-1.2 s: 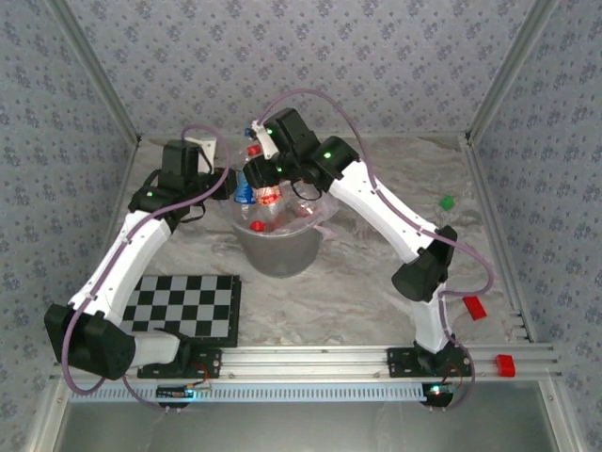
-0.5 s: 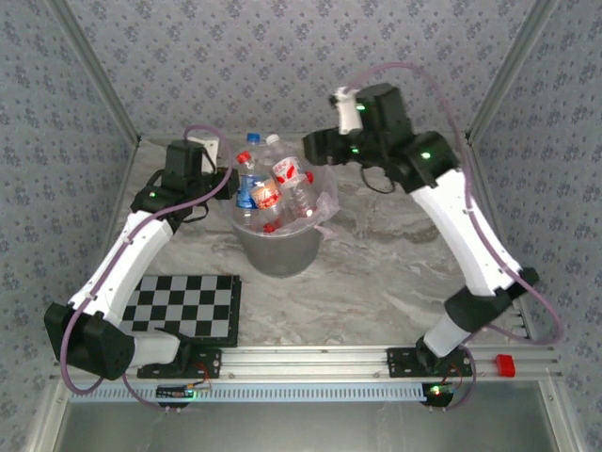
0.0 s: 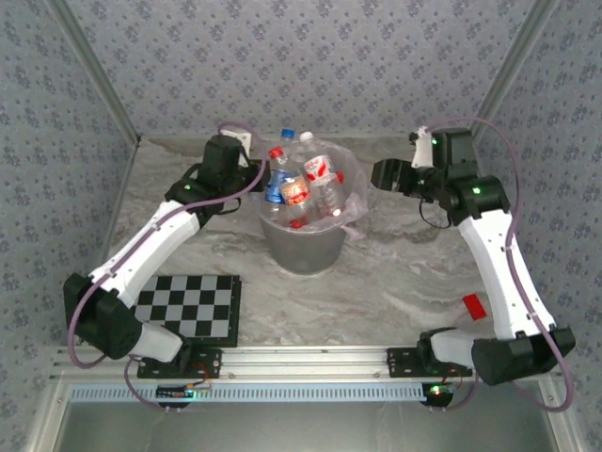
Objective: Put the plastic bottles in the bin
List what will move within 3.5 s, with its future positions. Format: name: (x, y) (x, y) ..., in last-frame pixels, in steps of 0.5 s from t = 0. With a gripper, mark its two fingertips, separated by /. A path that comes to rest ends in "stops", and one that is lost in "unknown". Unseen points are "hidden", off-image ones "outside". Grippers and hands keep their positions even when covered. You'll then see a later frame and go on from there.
grey bin with plastic liner: (309, 207) (317, 207) (322, 207) stops
red-capped bottle with orange label: (293, 187) (302, 189) (307, 190) stops
robot's left gripper: (257, 168)/(267, 168) (254, 168)/(285, 172) (165, 192)/(206, 188) (155, 231)/(190, 222) (164, 221)/(197, 216) (171, 214)/(204, 212) (167, 219)/(199, 215) (167, 218)/(199, 214)
robot's right gripper: (375, 173)/(400, 178) (401, 178)/(434, 189) (418, 217)/(452, 229) (412, 232)/(445, 241) (409, 212)/(442, 217) stops

